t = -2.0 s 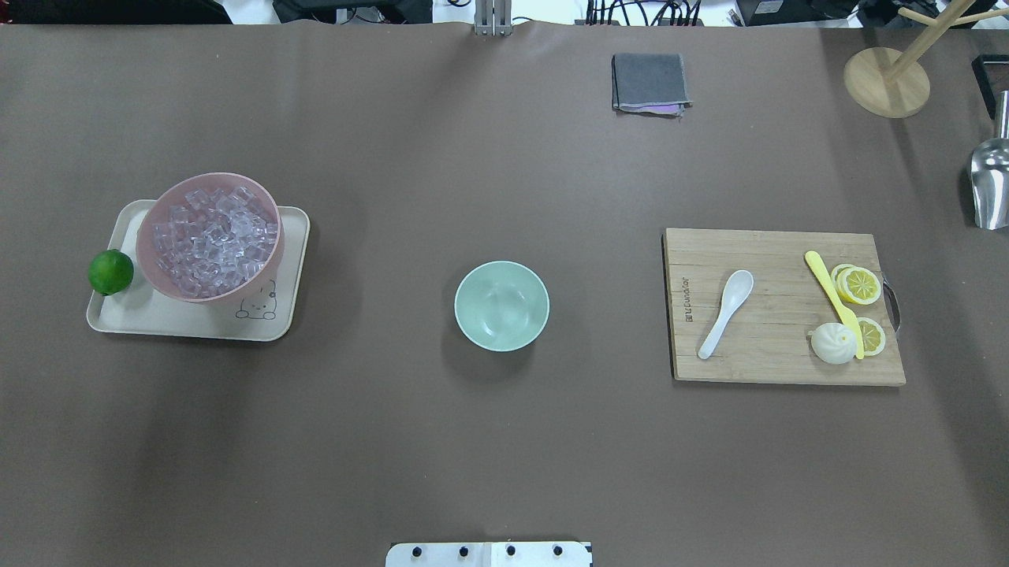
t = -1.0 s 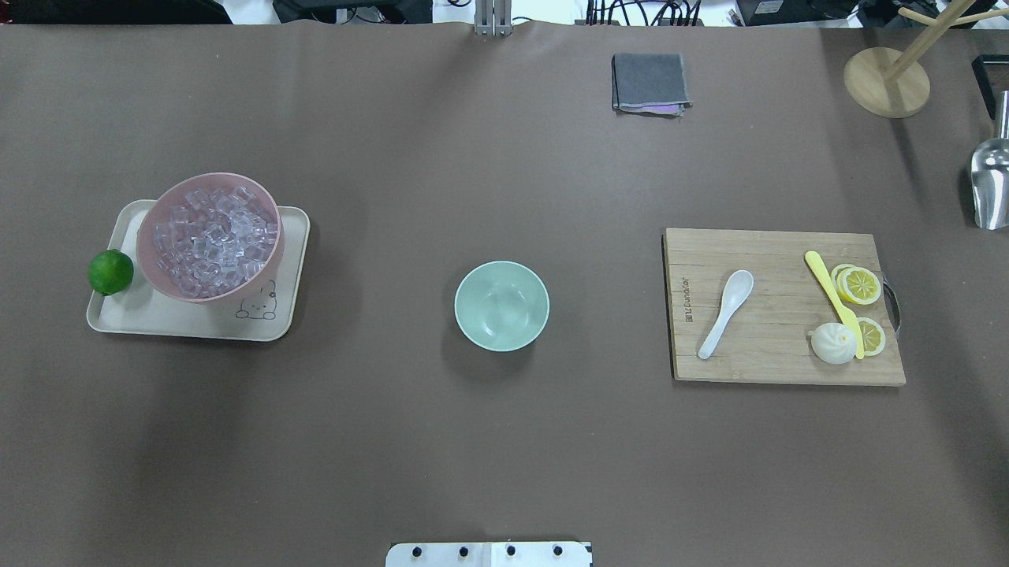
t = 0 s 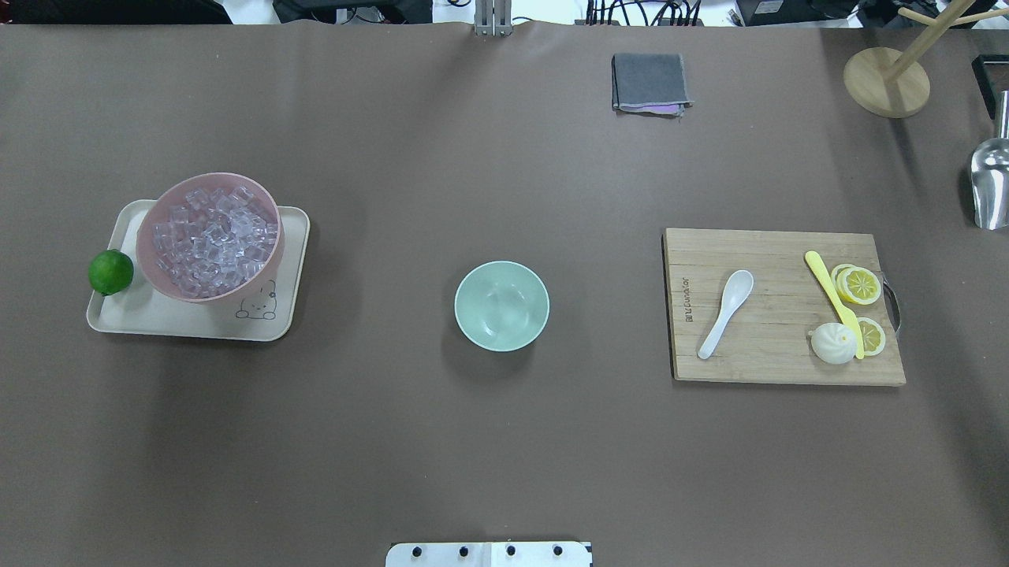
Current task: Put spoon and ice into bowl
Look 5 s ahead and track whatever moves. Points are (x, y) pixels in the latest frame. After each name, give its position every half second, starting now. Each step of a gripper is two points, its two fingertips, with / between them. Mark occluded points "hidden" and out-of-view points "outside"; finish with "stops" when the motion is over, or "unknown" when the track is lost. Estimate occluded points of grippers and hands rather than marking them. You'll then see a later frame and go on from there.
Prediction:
robot's left gripper: outside outside (78, 156)/(126, 172) (170, 191)/(220, 209) (198, 214)/(246, 233) (209, 220)/(256, 240) (221, 221)/(265, 240) (224, 223)/(263, 240) (236, 227)/(257, 236) (240, 227)/(255, 234) (248, 222)/(263, 229)
robot's right gripper: outside outside (1003, 178)/outside (925, 189)/(990, 184) (912, 192)/(978, 187) stops

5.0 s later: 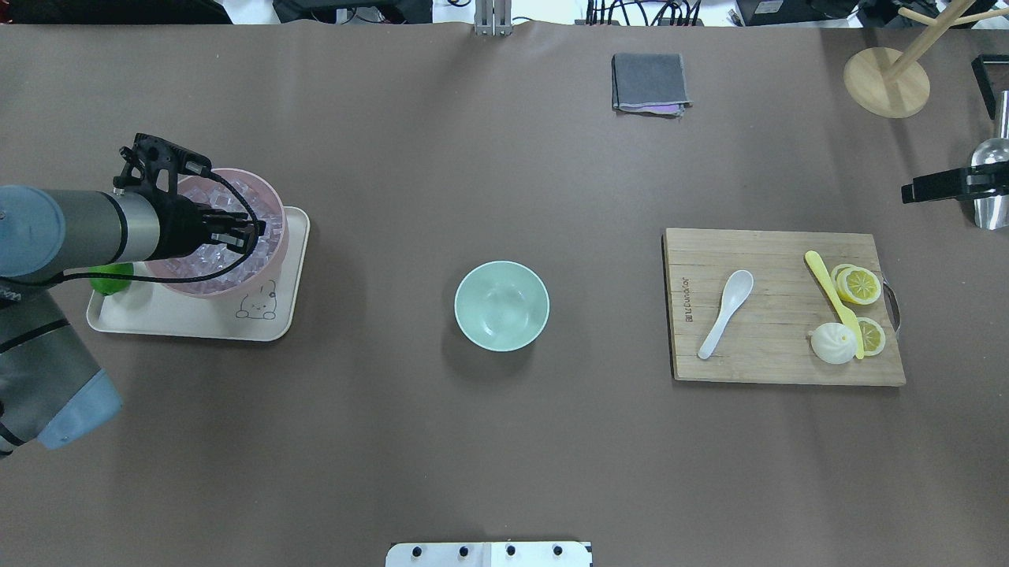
clear ice cube: (262, 228) (303, 216) (378, 255) (452, 294) (490, 312) (497, 312) stops
robot's left gripper: (248, 221)/(264, 228) (291, 198)/(307, 202) (388, 218)/(404, 220) (457, 276)/(474, 278) (468, 297)/(493, 300) (454, 280)/(509, 286) (337, 216)/(390, 224) (117, 151)/(169, 172) outside/(50, 159) stops
robot's right gripper: (908, 194)/(973, 188) (906, 195)/(971, 189) (905, 196)/(970, 189) (904, 196)/(969, 190) (903, 197)/(968, 190) (887, 198)/(952, 198) (826, 219)/(890, 233) (763, 271)/(824, 289) (713, 310)/(768, 326) (704, 315)/(738, 326) (707, 317)/(740, 327)

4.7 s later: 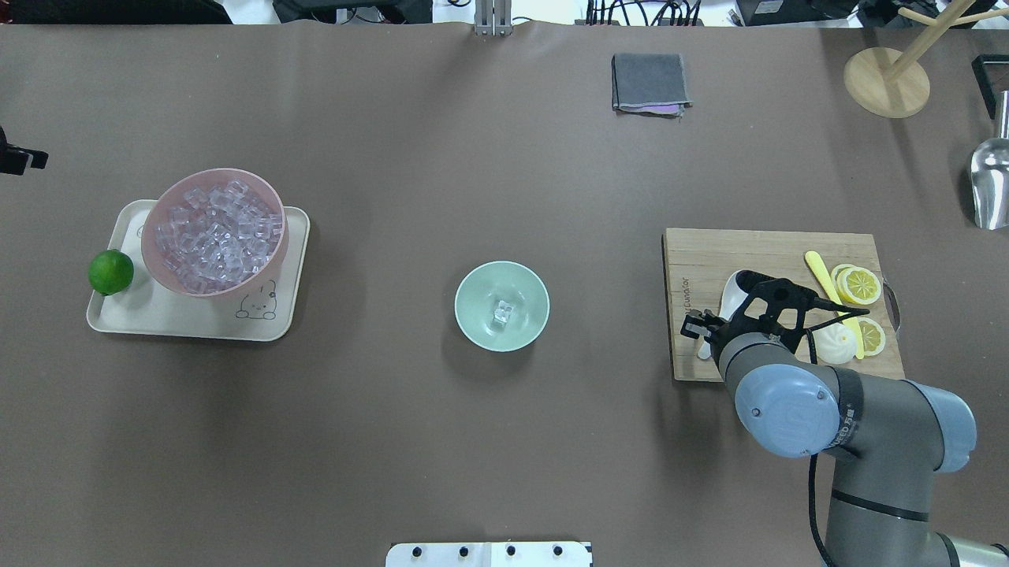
white soup spoon: (728, 309) (728, 309) (722, 307) (687, 303) (652, 300) (616, 297) (560, 308) (513, 319) (504, 321) stops
robot's left gripper: outside/(43, 160) outside/(44, 160) outside/(44, 161) outside/(44, 161) outside/(45, 161) outside/(45, 160) outside/(45, 159) outside/(45, 159) outside/(45, 160) outside/(42, 165) outside/(2, 182)
robot's right gripper: (706, 315)/(740, 326) (706, 317)/(738, 327) (713, 321)/(727, 325) (710, 319)/(720, 322) (670, 308)/(681, 308) (626, 318)/(636, 313) (570, 319)/(579, 312) (526, 322)/(535, 314) (499, 331)/(528, 311) (505, 298)/(563, 269) (614, 201)/(678, 184)

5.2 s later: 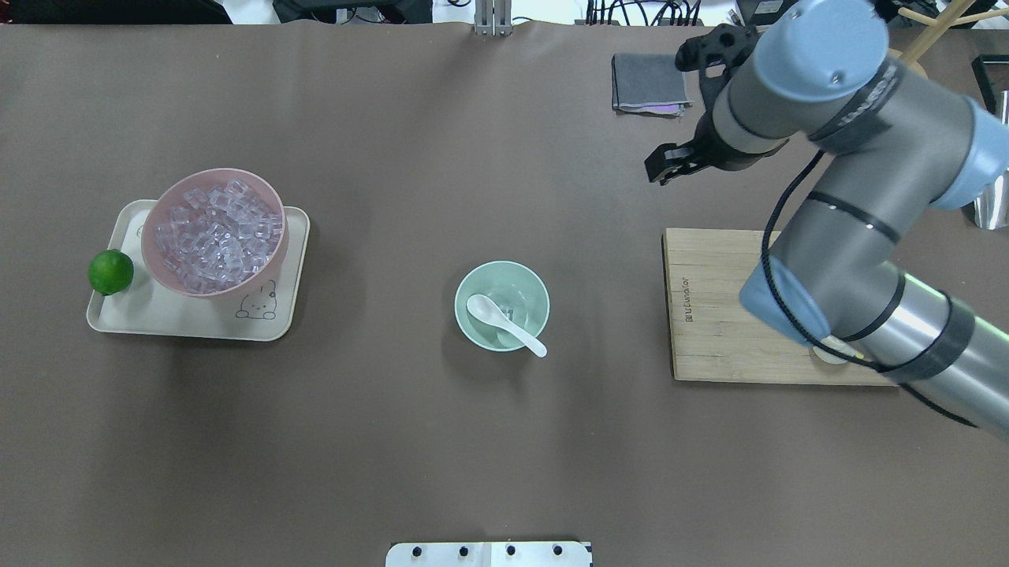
robot's right gripper: (664, 178)/(729, 163) (810, 148)/(874, 130) (946, 147)/outside outside outside outside outside outside outside outside outside

